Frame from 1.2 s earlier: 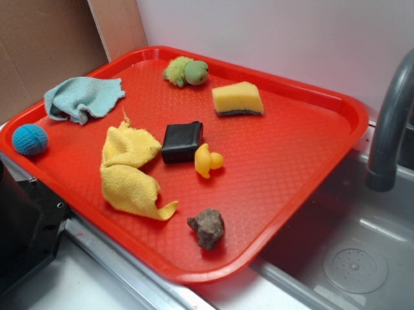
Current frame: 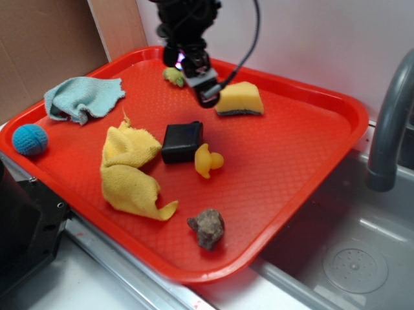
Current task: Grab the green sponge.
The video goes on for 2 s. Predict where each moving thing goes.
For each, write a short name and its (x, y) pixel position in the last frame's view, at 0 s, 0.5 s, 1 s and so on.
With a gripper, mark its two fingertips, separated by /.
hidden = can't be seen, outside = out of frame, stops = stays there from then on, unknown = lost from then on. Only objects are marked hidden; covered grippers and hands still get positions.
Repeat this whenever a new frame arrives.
yellow sponge with dark green pad: (237, 99) (234, 99) (215, 96) (151, 57) hidden
robot's right gripper: (191, 65)/(212, 91) (225, 92)/(243, 116) (233, 103)/(246, 119) (161, 52)/(175, 62) (79, 8)/(99, 9)

